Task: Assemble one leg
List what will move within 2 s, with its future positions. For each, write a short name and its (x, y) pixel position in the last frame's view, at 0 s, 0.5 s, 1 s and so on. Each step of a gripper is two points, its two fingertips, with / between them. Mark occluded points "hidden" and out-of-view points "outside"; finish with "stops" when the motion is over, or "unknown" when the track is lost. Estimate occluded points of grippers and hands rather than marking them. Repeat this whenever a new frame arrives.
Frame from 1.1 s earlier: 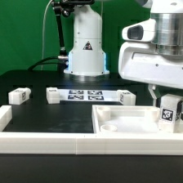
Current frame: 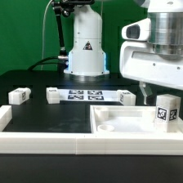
gripper: (153, 106)/outside (155, 110)/outside (156, 111)/outside (159, 111)/(181, 109) (158, 111)/(174, 111)

